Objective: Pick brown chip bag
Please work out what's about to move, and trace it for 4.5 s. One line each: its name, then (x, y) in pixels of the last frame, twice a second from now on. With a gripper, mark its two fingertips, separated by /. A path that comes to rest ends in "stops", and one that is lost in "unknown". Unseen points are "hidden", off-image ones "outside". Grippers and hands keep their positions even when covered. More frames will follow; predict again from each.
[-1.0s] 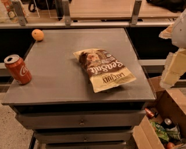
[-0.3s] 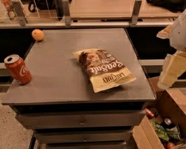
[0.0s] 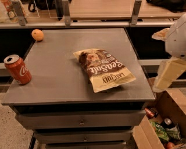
brown chip bag: (103, 69) (103, 69) (103, 69) (103, 69) (102, 69) (100, 65) (99, 62) (101, 58) (105, 50) (105, 45)
robot gripper with yellow fingers: (152, 37)/(156, 91) (138, 45)/(143, 97) (128, 52)/(132, 99) (119, 58)/(123, 98) (111, 67)/(113, 89) (109, 70)/(109, 80) (110, 65)/(109, 72) (113, 53)/(112, 60) (117, 37)/(117, 44) (121, 29)/(121, 36)

